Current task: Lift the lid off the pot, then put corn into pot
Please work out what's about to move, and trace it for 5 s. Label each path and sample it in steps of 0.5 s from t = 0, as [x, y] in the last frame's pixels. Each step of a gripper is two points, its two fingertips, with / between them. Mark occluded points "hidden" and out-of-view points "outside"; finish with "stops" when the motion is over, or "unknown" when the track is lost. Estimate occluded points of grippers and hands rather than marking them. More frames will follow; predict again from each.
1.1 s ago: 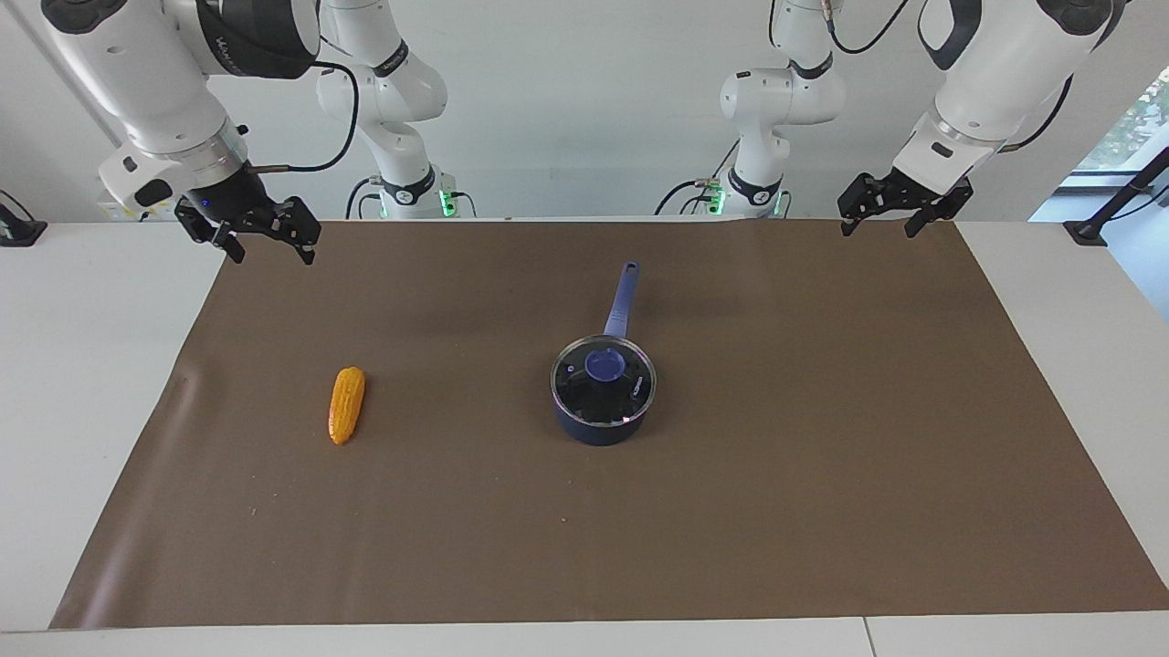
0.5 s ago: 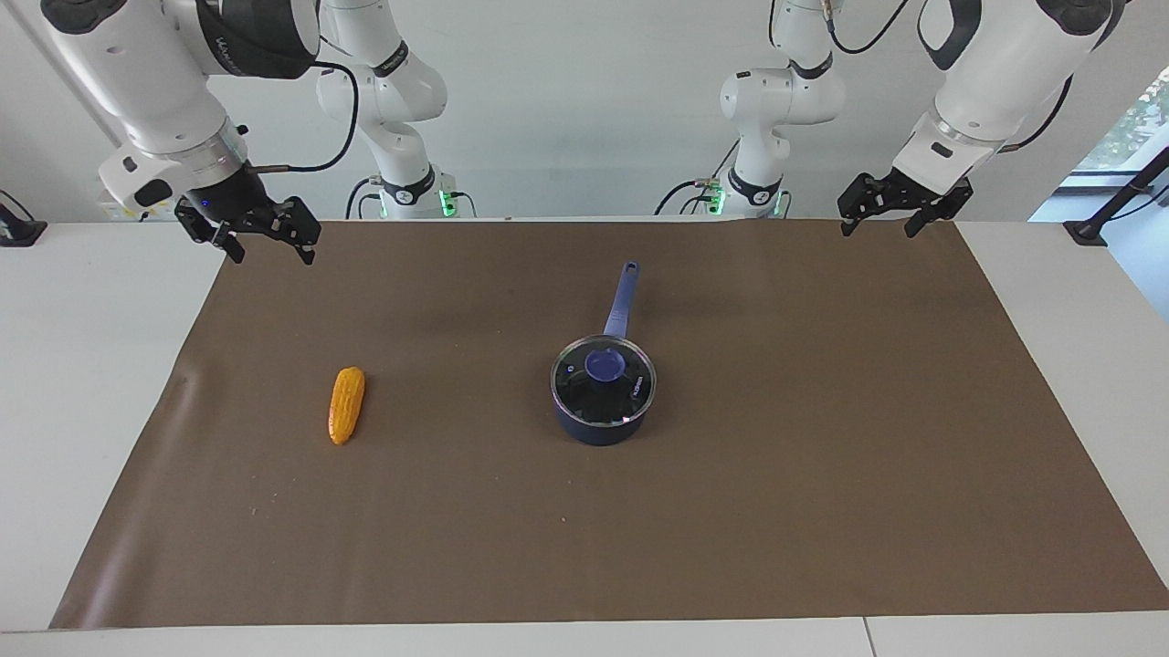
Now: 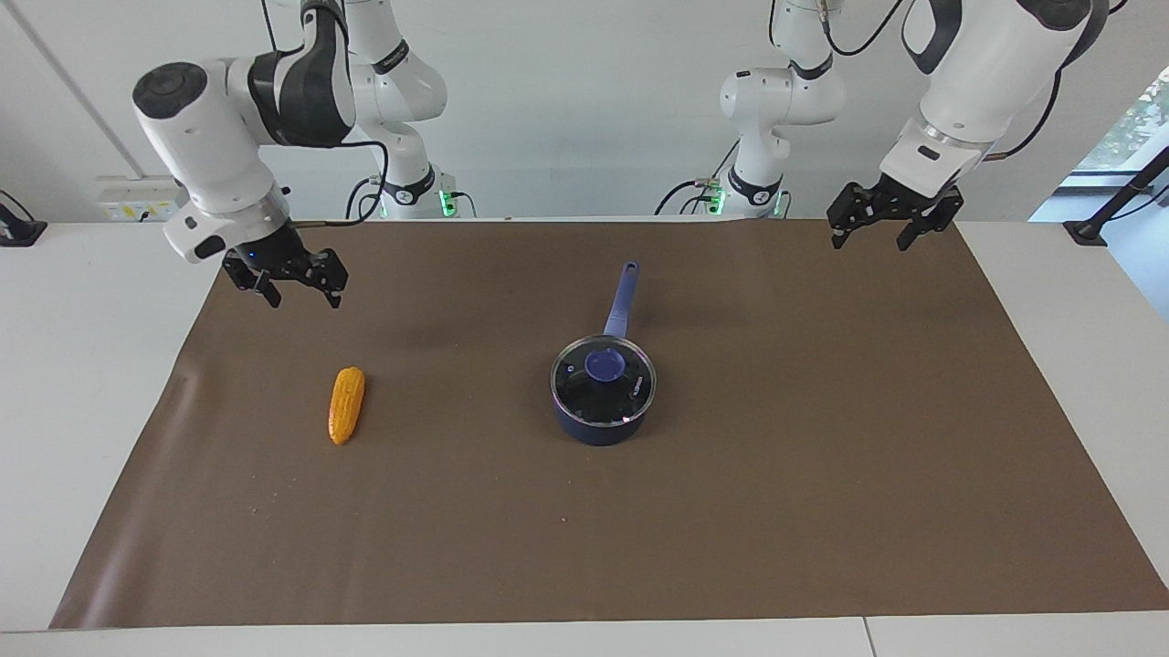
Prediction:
yellow corn cob: [345, 405] [345, 405] [345, 405] [336, 393] [308, 349] [292, 318] [301, 318] [311, 318] [318, 319] [460, 346] [581, 385]
glass lid with blue knob: [603, 378] [603, 378] [603, 378] [603, 378] [603, 378] [603, 378] [603, 378] [603, 373] [604, 365] [704, 338] [849, 337]
robot's left gripper: [840, 244]/[900, 245] [706, 321]/[763, 319] [615, 351]/[671, 347] [577, 362]/[632, 362] [575, 367]/[630, 367] [577, 370]/[631, 371] [581, 372]/[627, 372] [584, 373]/[622, 373] [585, 359]/[624, 360] [679, 322]/[721, 319] [861, 333]/[899, 327]
robot's right gripper: [278, 303]/[333, 304] [319, 373]/[366, 374] [334, 386]/[360, 387] [330, 373]/[354, 373] [287, 307]/[317, 306] [281, 287]/[311, 287] [289, 287]/[319, 286] [293, 287]/[323, 286] [303, 289]/[333, 287] [437, 324]/[466, 321] [576, 369]/[601, 366]

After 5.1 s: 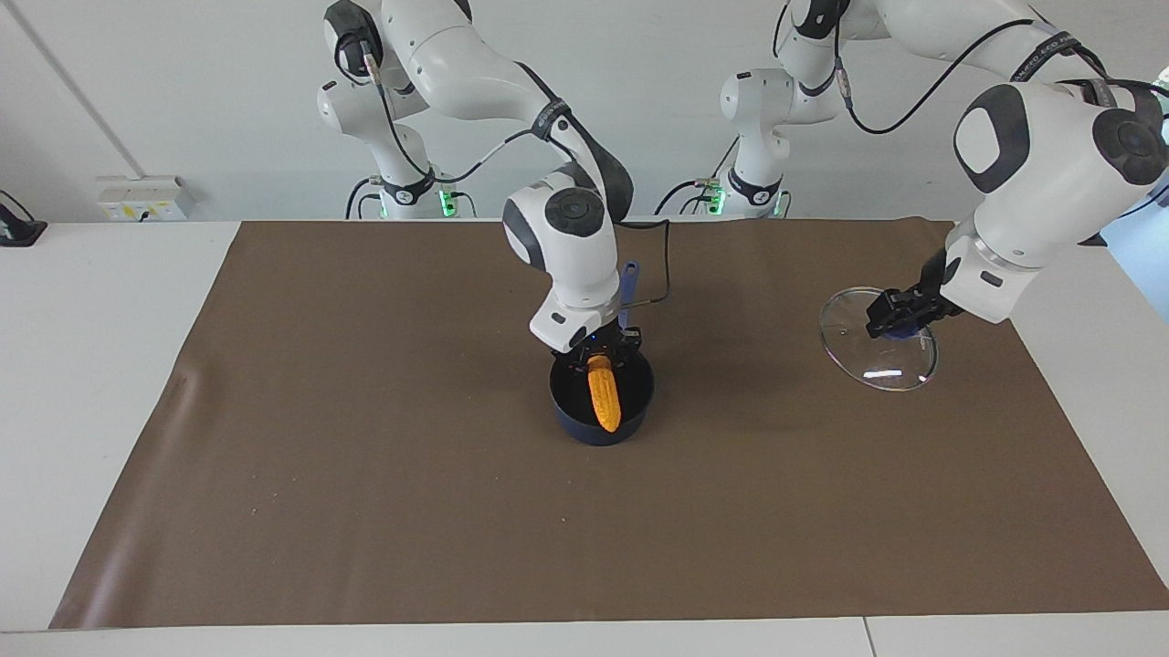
glass lid with blue knob: [879, 338] [906, 351] [896, 371] [891, 379] stops
robot's left gripper: [874, 333]/[911, 326] [902, 347]/[937, 341] [892, 369]/[924, 364] [882, 377]/[915, 375] [889, 379]/[923, 379] [882, 382]/[915, 383] [879, 382]/[920, 385] [868, 354]/[921, 358] [875, 265]/[932, 266] [870, 240]/[927, 240] [876, 234]/[936, 233]
robot's right gripper: [586, 377]/[610, 374] [580, 381]/[605, 379] [557, 370]/[610, 366] [399, 334]/[463, 333] [282, 259]/[352, 257] [242, 263]/[311, 261] [230, 262]/[298, 263] stops

